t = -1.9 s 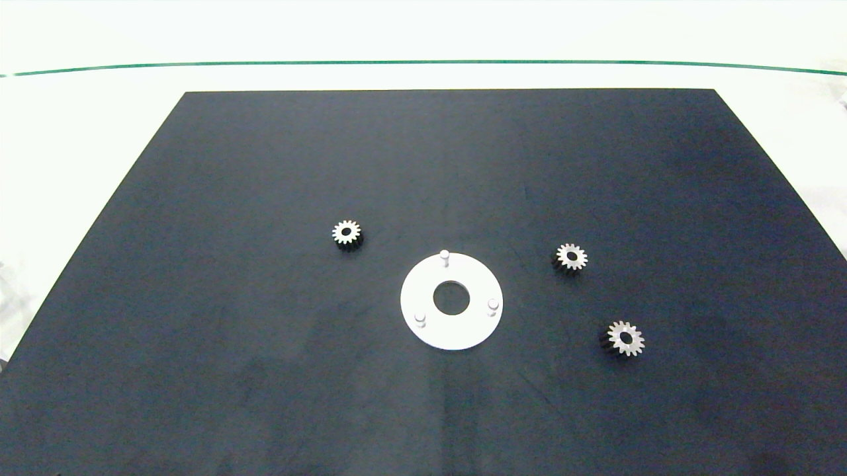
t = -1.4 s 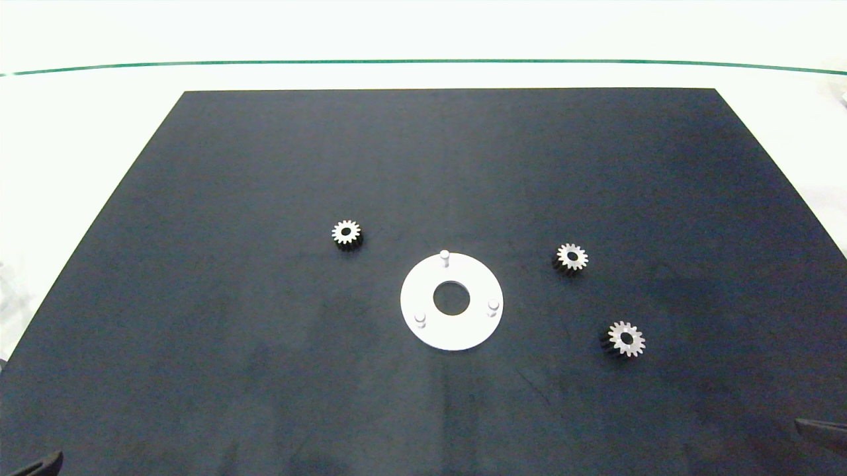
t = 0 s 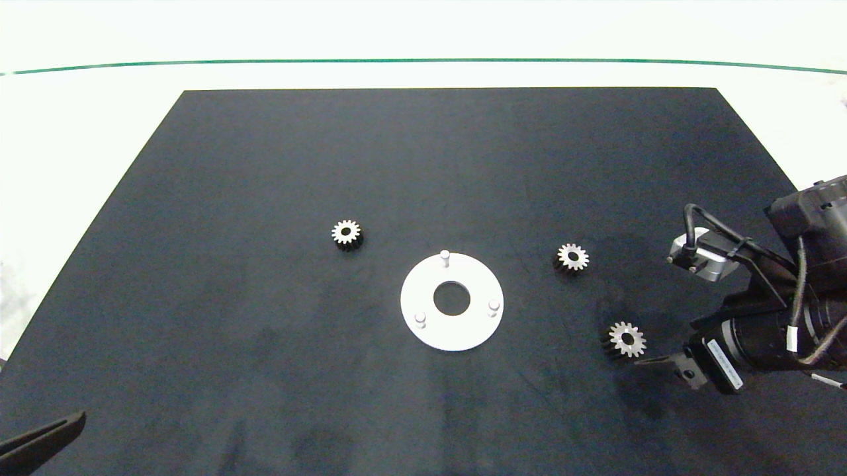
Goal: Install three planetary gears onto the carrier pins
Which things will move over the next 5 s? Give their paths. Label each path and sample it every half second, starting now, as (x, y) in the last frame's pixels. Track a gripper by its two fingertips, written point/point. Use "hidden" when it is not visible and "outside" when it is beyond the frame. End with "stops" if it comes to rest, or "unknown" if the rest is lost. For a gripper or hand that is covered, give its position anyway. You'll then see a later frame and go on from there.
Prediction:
small metal gear: (623, 340) (623, 340) (621, 338) (621, 338) (620, 338) (619, 337) (619, 336) (621, 338) (618, 322) (583, 303) (535, 295)
robot's left gripper: outside/(73, 415) outside/(74, 417) outside/(73, 417) outside/(76, 421) outside/(74, 419) outside/(74, 420) outside/(76, 422) outside/(77, 424) outside/(78, 431) outside/(66, 435) outside/(54, 437)
robot's right gripper: (638, 361)/(690, 319) (613, 352)/(662, 311) (597, 358)/(641, 315) (604, 354)/(640, 318) (606, 349)/(635, 319) (609, 347)/(631, 325) (611, 345)/(626, 329) (615, 344)/(625, 334) (613, 329)/(623, 317) (570, 296)/(580, 284) (527, 298)/(538, 287)

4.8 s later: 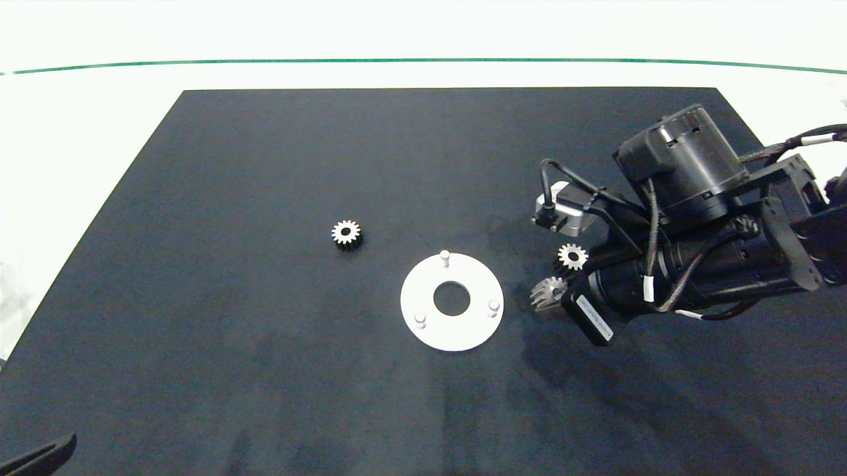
small metal gear: (551, 295) (521, 293) (508, 299) (500, 303) (494, 306) stops
robot's left gripper: outside/(60, 437) outside/(49, 438) outside/(47, 440) outside/(47, 442) outside/(46, 445) outside/(47, 447) outside/(47, 447) outside/(48, 449) outside/(48, 456) outside/(48, 465) outside/(47, 466)
robot's right gripper: (542, 303)/(553, 291) (516, 296)/(526, 284) (506, 307)/(516, 295) (495, 302)/(505, 291) (487, 306)/(497, 294) (487, 306)/(497, 294) (469, 329)/(513, 276) (468, 324)/(515, 273) (494, 306)/(554, 262) (545, 286)/(614, 252) (556, 261)/(622, 240)

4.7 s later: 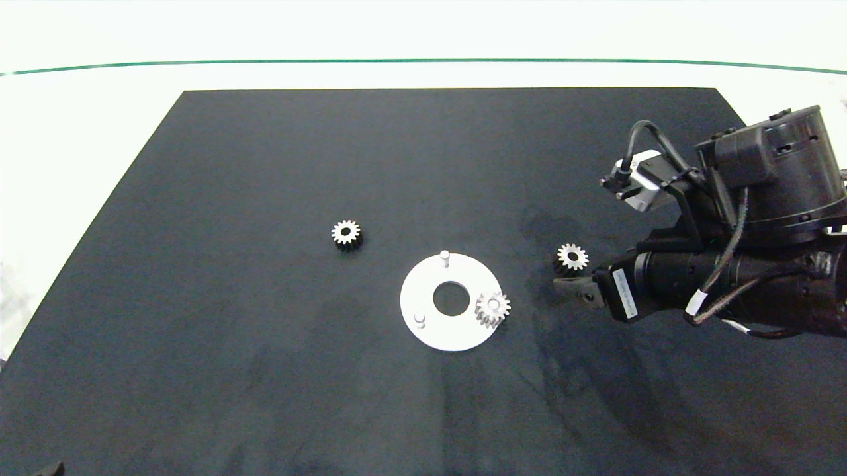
robot's left gripper: outside/(48, 466) outside/(47, 465) outside/(46, 465) outside/(45, 465) outside/(44, 465) outside/(40, 469) outside/(38, 468) outside/(38, 468) outside/(37, 468) outside/(38, 468) outside/(31, 470)
robot's right gripper: (560, 276)/(630, 248) (555, 267)/(620, 247) (551, 261)/(613, 244) (544, 264)/(604, 248) (545, 265)/(602, 250) (549, 258)/(597, 246) (553, 260)/(591, 250) (557, 258)/(586, 250) (562, 257)/(581, 252) (565, 259)/(579, 255) (553, 243)/(567, 238)

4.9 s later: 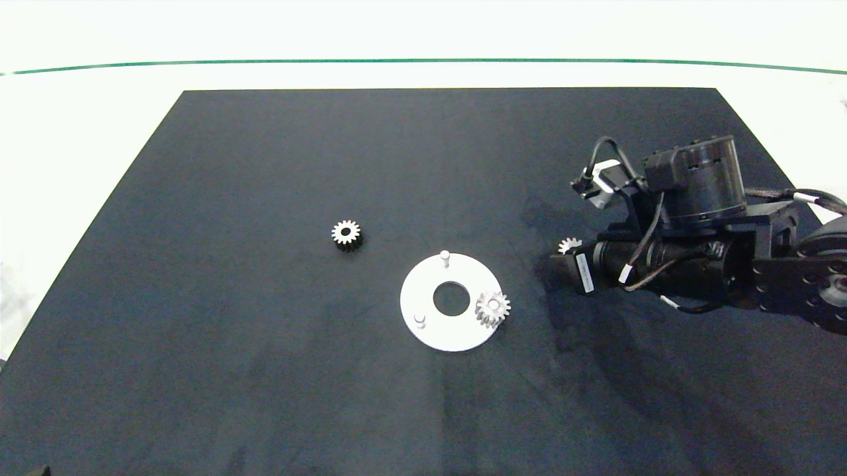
small metal gear: (569, 253) (526, 229) (483, 236) (457, 241) (447, 247) (445, 248) (446, 251) (447, 253) (448, 260) stops
robot's left gripper: outside/(32, 470) outside/(23, 473) outside/(20, 472) outside/(19, 471) outside/(18, 471) outside/(19, 471) outside/(20, 472) outside/(20, 472) outside/(20, 471) outside/(37, 455) (54, 293)/(139, 346)
robot's right gripper: (558, 248)/(572, 243) (510, 227)/(524, 221) (468, 235)/(481, 229) (446, 243)/(460, 236) (440, 249)/(453, 242) (437, 248)/(450, 241) (440, 256)/(452, 248) (417, 266)/(472, 234) (416, 266)/(471, 234) (438, 252)/(500, 224) (518, 222)/(591, 200)

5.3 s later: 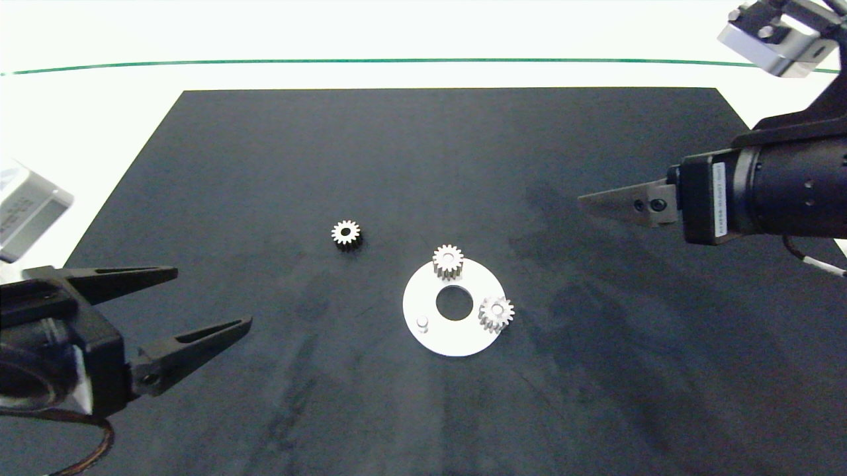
robot's left gripper: (169, 271)/(242, 317) (275, 247)/(338, 288) (319, 236)/(376, 271) (333, 214)/(387, 242) (308, 212)/(361, 237) (312, 216)/(360, 239) (321, 223)/(361, 243) (329, 227)/(360, 243) (337, 231)/(360, 243) (341, 232)/(356, 240) (342, 232)/(352, 237)
robot's right gripper: (580, 198)/(658, 180) (616, 187)/(696, 173) (627, 204)/(706, 190) (639, 219)/(714, 203) (644, 227)/(718, 210) stops

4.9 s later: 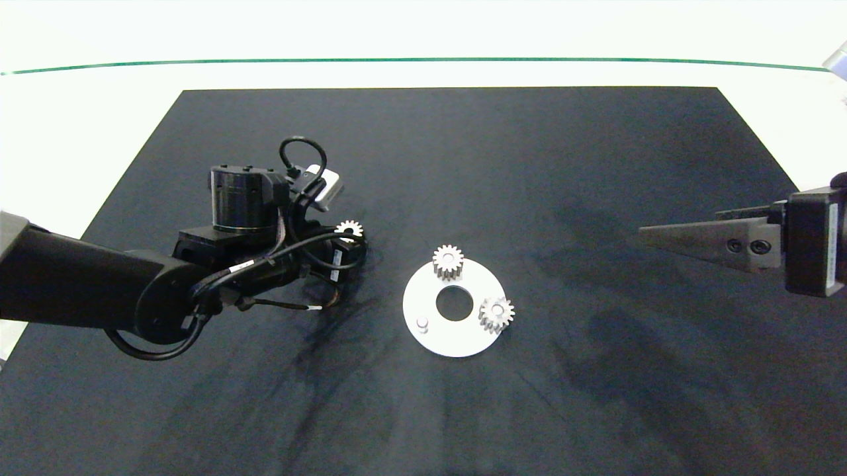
small metal gear: (349, 235) (332, 240) (306, 274) (333, 312) (374, 328) (407, 339) (427, 335) (430, 325) (418, 316) (420, 321) (422, 325)
robot's left gripper: (344, 233)/(354, 238) (325, 236)/(335, 241) (301, 270)/(314, 278) (328, 317)/(342, 330) (379, 312)/(393, 324) (404, 333)/(418, 345) (424, 327)/(437, 338) (420, 318)/(432, 327) (408, 307)/(419, 316) (413, 314)/(425, 323) (394, 302)/(448, 346)
robot's right gripper: (642, 228)/(716, 212) (644, 232)/(717, 216) (657, 230)/(730, 216) (683, 233)/(754, 218) (705, 230)/(774, 215) (721, 234)/(789, 219) (741, 238)/(806, 222) (745, 240)/(810, 223) (741, 244)/(806, 226) stops

